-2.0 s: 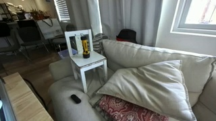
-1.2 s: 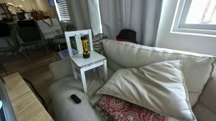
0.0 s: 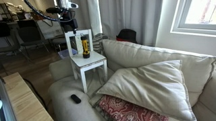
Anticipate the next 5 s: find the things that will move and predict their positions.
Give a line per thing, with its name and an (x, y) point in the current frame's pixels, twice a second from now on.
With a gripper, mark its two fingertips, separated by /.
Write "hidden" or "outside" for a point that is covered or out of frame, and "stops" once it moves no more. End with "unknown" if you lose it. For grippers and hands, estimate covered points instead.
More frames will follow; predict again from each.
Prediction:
yellow and black flashlight: (85, 47) (85, 47) (85, 47) (85, 47) (85, 47) (86, 47) (83, 47) (81, 48) (85, 54) stops
gripper: (75, 34)/(67, 33) (80, 39)/(72, 38) (86, 46)/(78, 44) (88, 46)/(81, 44) (87, 46)/(82, 44) (88, 46)/(84, 45) (85, 46)/(81, 45) (82, 45)/(78, 44) (86, 49)/(83, 47) (87, 53)/(84, 51) (89, 50)/(84, 48)

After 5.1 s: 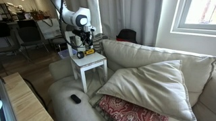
gripper: (90, 49)/(84, 46) (94, 49)/(87, 46) (93, 55)/(87, 52) (92, 57)/(86, 53) (91, 74)/(86, 67) (92, 85)/(87, 76) (95, 87)/(91, 78) (95, 88)/(90, 81) (97, 92)/(91, 86) (100, 93)/(94, 87) (103, 91)/(97, 86)

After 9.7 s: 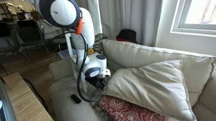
clear plastic bottle: (97, 97) (97, 97) (97, 96) (96, 95) (96, 94) (96, 95) (96, 97) (96, 98) (96, 100) (95, 101) (92, 96)
gripper: (102, 90)/(94, 85) (102, 91)/(95, 86) (102, 91)/(95, 87) (102, 92)/(95, 88) (101, 93)/(95, 89) (99, 94)/(96, 92) (99, 94)/(96, 91) (99, 93)/(96, 90) (99, 90)/(96, 87) (102, 86)/(99, 82) (104, 82)/(101, 79)

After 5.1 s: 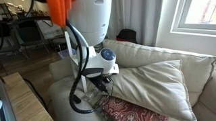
gripper: (103, 81)/(100, 79) (97, 84)/(90, 79) (99, 86)/(91, 81) (99, 87)/(90, 83) (99, 89)/(90, 86) (100, 89)/(91, 87) (99, 90)/(90, 88) (97, 92)/(90, 90) (97, 92)/(92, 91) (99, 91)/(94, 90) (102, 86)/(97, 85)

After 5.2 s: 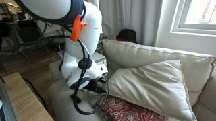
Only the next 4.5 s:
clear plastic bottle: (94, 90) (98, 79) (99, 74) (101, 66) (101, 59) hidden hidden hidden hidden hidden
gripper: (103, 82)/(98, 81) (102, 72)/(96, 71) (102, 70)/(96, 69) (102, 60)/(97, 60) (100, 52)/(94, 52) (93, 46)/(87, 47) (92, 46)/(86, 47) (89, 46)/(83, 47) (86, 45)/(81, 46) (87, 43)/(82, 44)

